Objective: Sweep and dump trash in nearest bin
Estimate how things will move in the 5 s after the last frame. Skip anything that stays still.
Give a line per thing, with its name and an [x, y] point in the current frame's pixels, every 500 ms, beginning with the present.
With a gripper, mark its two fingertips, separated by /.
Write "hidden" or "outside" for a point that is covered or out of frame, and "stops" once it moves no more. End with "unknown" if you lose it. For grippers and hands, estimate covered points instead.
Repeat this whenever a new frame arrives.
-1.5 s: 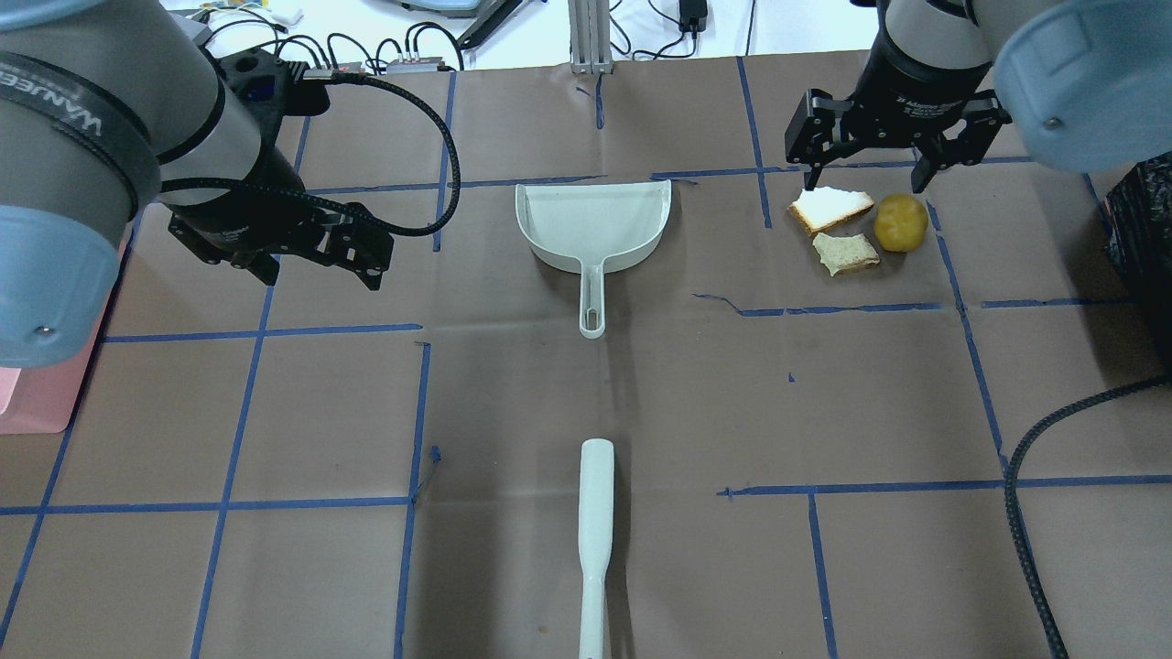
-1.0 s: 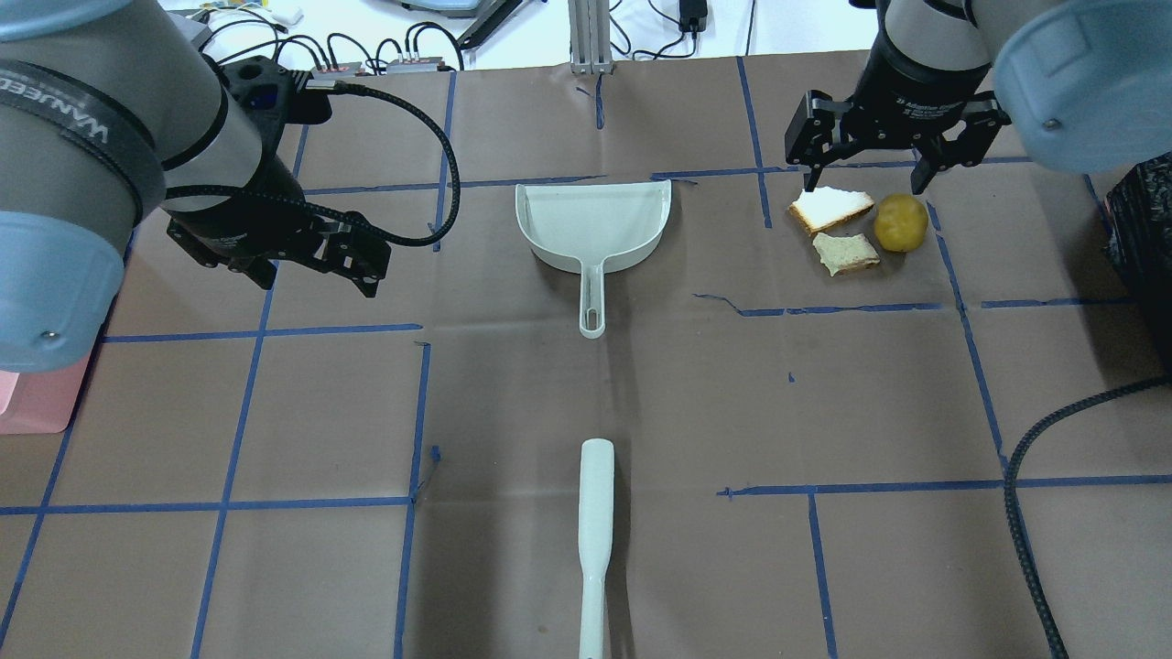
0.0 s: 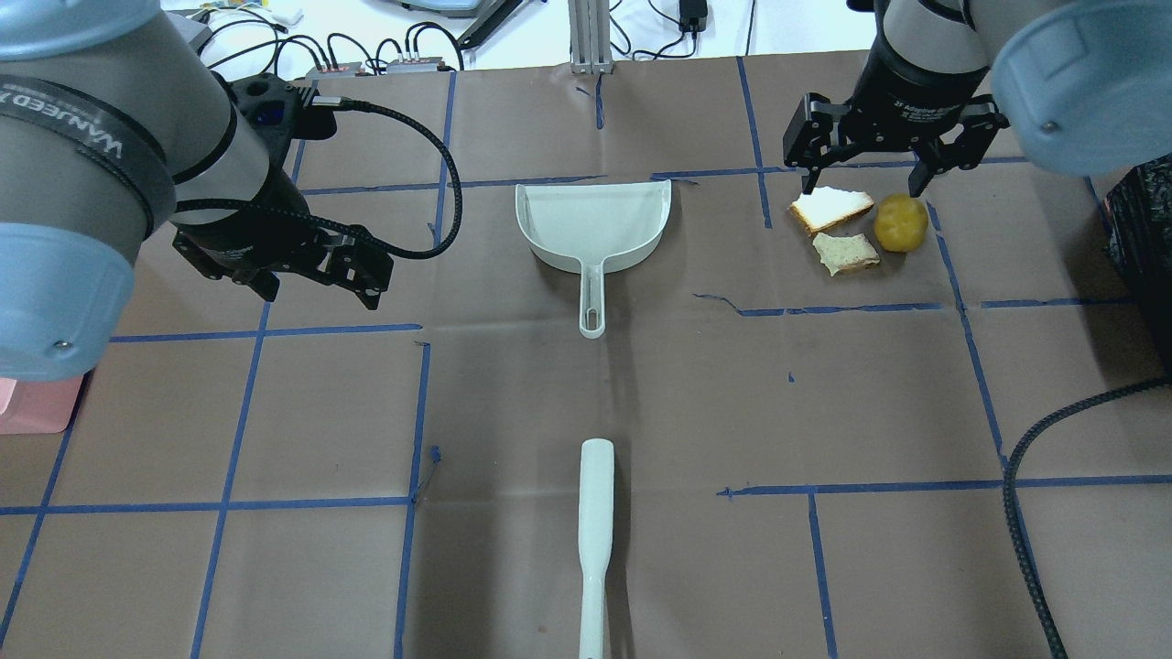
robot's left gripper: [279, 296]/[373, 303] [285, 311]/[377, 319] [308, 354]/[396, 359] [340, 419]/[428, 415] [409, 482]/[498, 476] [447, 514]/[533, 506] [513, 536]/[595, 533] [549, 574]/[631, 574] [546, 615]/[625, 607] [551, 627]/[622, 620] [573, 627]/[610, 624]

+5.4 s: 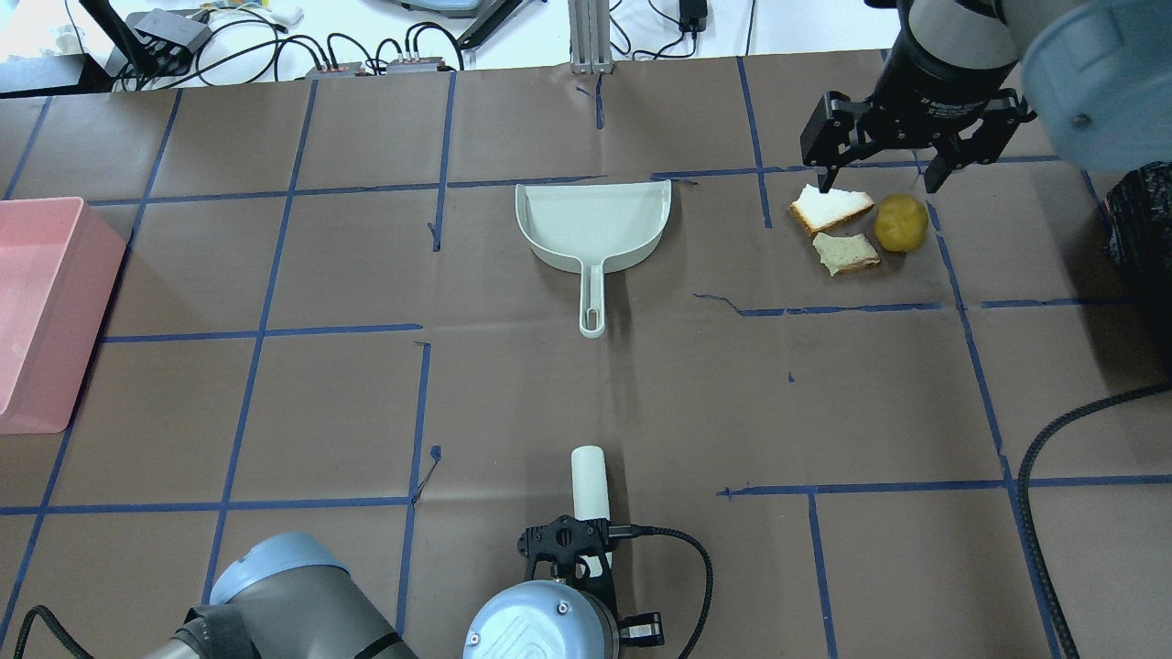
white hand brush: [593, 562] [577, 537] [524, 496] [449, 440] [397, 389] [366, 358] [358, 343] [358, 339] [354, 352] [359, 360] [363, 362]
robot's left gripper: [589, 635]/[612, 632] [575, 611]/[599, 607] [510, 553]/[535, 550] [437, 499]/[462, 497] [379, 450]/[404, 448] [346, 417]/[372, 413] [338, 401]/[364, 398] [343, 401]/[369, 398] [337, 413]/[363, 410] [341, 420]/[367, 417] [350, 422]/[375, 419]
robot's right gripper: [826, 185]/[924, 186] [826, 185]/[925, 186] [825, 184]/[923, 184] [817, 185]/[916, 185] [765, 202]/[859, 198] [691, 210]/[779, 203] [600, 203]/[681, 197] [548, 245]/[623, 241] [547, 267]/[618, 267] [558, 285]/[626, 286] [559, 295]/[625, 297]

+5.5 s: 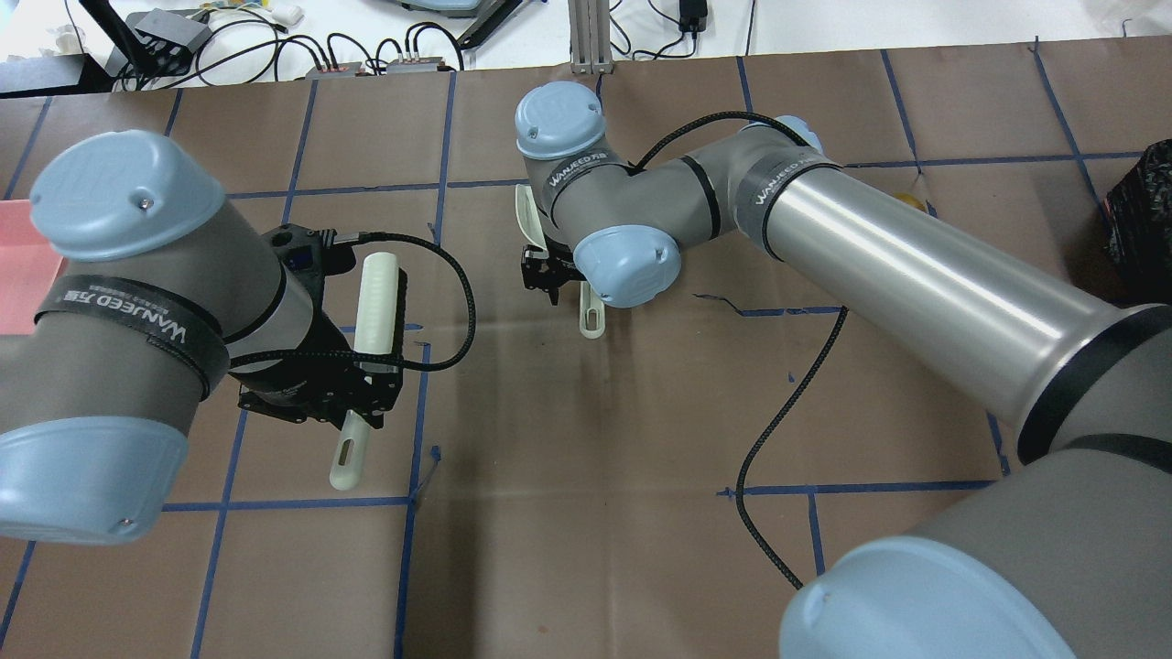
pale green dustpan: [593, 234] [593, 234] [593, 234] [596, 232] [600, 220] [603, 205] [608, 190] [637, 183] [707, 189] [786, 192] [870, 190]
robot's right gripper: [561, 299]/[625, 301] [563, 296]/[623, 299] [570, 297]/[620, 299] [583, 296]/[610, 297] [588, 287]/[610, 288] [591, 271]/[614, 273] [594, 256]/[620, 257] [619, 252]/[646, 253] [726, 247]/[755, 243] [867, 249]/[895, 240] [1043, 229]/[1063, 211]

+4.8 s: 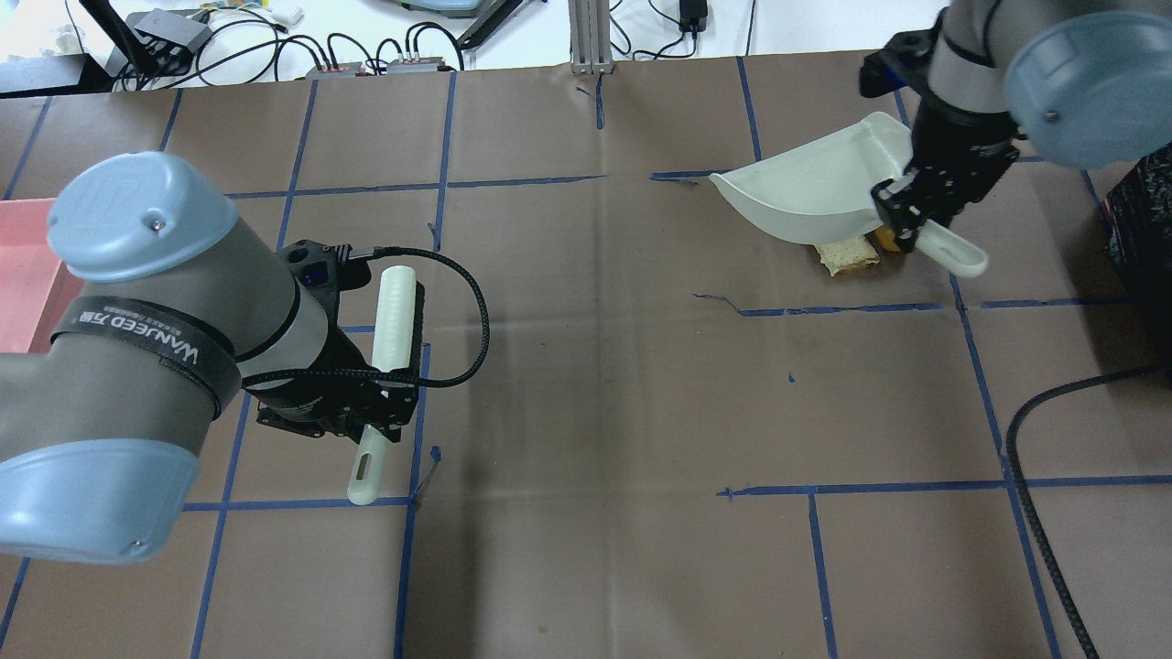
white hand brush: [385, 377] [387, 378] [390, 379] [448, 380] [538, 373] [647, 326] [708, 289] [754, 260] [777, 237] [785, 239] [815, 247]
pale green dustpan: [833, 190] [932, 190] [1031, 190] [1061, 212] [1054, 230] [1037, 223] [1028, 224] [1017, 229] [997, 233] stops
robot's left gripper: [370, 438]/[395, 434] [371, 439]/[396, 435] [372, 439]/[398, 435] [412, 443]/[436, 439] [524, 432]/[547, 428] [635, 386]/[657, 384] [713, 332]/[735, 332] [749, 297]/[769, 298] [757, 278]/[776, 280] [768, 282]/[786, 285] [807, 291]/[825, 292]
robot's right gripper: [984, 240]/[1008, 226] [1114, 203]/[1128, 180] outside outside outside outside [1169, 210]/[1164, 188] [1153, 211]/[1147, 189] [1121, 214]/[1114, 193] stops

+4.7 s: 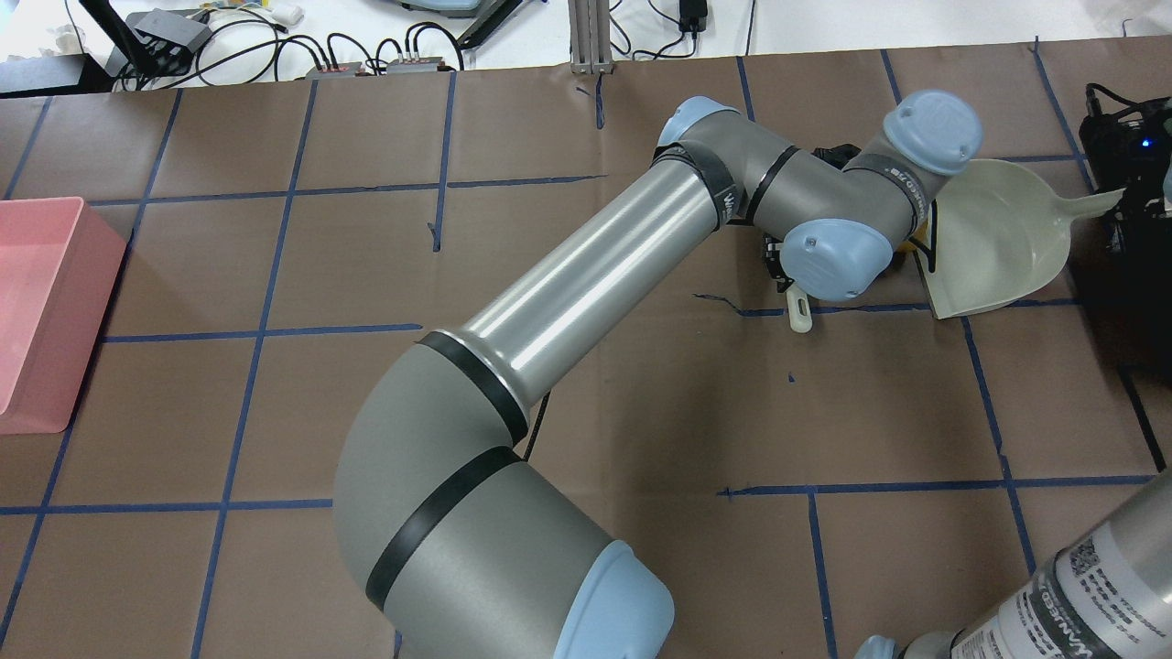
white hand brush: [789, 242] [829, 250] [889, 260] [952, 270] [988, 284] [1011, 287] [979, 268] [924, 257] [853, 271] [767, 304] [683, 388]
pale green dustpan: [994, 234] [994, 234] [993, 234] [991, 234] [985, 234] [980, 234] [976, 235] [970, 236] [963, 236] [955, 233] [946, 226]
smaller bread piece: hidden hidden hidden hidden hidden [963, 284] [959, 287] [957, 288] [955, 285] [946, 282] [938, 275]
yellow potato: [899, 223] hidden hidden hidden hidden hidden hidden hidden [963, 237] [954, 233] [948, 227]
robot's left gripper: [778, 286]/[796, 288] [823, 295]/[842, 295] [886, 310]/[906, 307] [968, 317]/[990, 310] [999, 325]/[1022, 316] [1040, 329]/[1062, 317] [1001, 298]/[1022, 286] [936, 291]/[955, 281] [872, 300]/[892, 293] [777, 340]/[799, 335] [675, 425]/[698, 422]
robot's right gripper: [1118, 215]/[1111, 195] [1117, 214]/[1110, 193] [1116, 214]/[1109, 193] [1111, 213]/[1103, 192] [1102, 214]/[1095, 193] [1097, 214]/[1089, 193] [1094, 214]/[1086, 194] [1086, 217]/[1078, 196] [1078, 218]/[1071, 198] [1073, 216]/[1066, 195] [1067, 214]/[1061, 193]

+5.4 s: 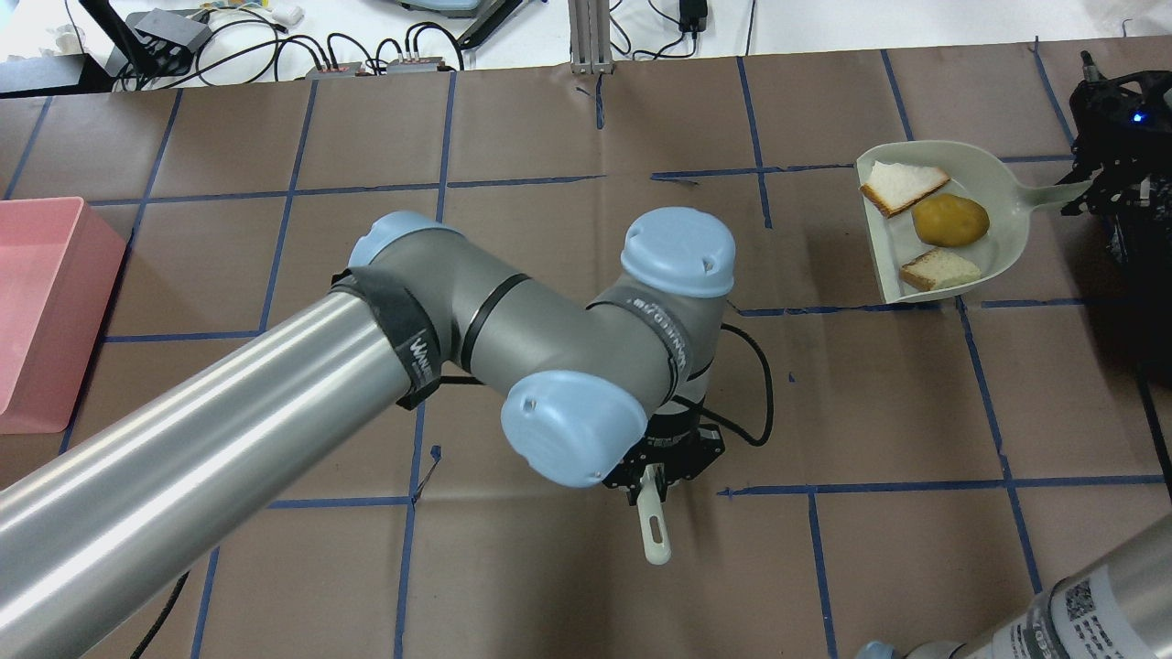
white hand brush: [641, 458] [618, 529] [621, 609] [624, 619] [626, 627] [624, 618] [622, 609] [620, 602] [617, 597] stops
pale green dustpan: [949, 218] [962, 204] [985, 189] [1038, 191] [1082, 192] hidden hidden hidden hidden hidden hidden
larger bread piece: [903, 185] [913, 170] [932, 152] [987, 152] [1033, 152] hidden hidden hidden hidden hidden hidden
smaller bread piece: [939, 269] [950, 260] [969, 249] [1016, 251] [1057, 253] hidden hidden hidden hidden hidden hidden
yellow potato: [950, 220] [963, 208] [985, 193] [1038, 196] [1082, 200] hidden hidden hidden hidden hidden hidden
robot's left gripper: [633, 497]/[656, 494] [594, 586]/[617, 584] [610, 648]/[634, 647] outside outside outside [617, 645]/[641, 643] [615, 638]/[638, 636] [609, 635]/[632, 632] [605, 634]/[631, 631] [592, 631]/[644, 625]
robot's right gripper: [1075, 209]/[1070, 188] [1105, 193]/[1099, 169] [1132, 181]/[1126, 156] outside outside outside outside outside outside outside outside

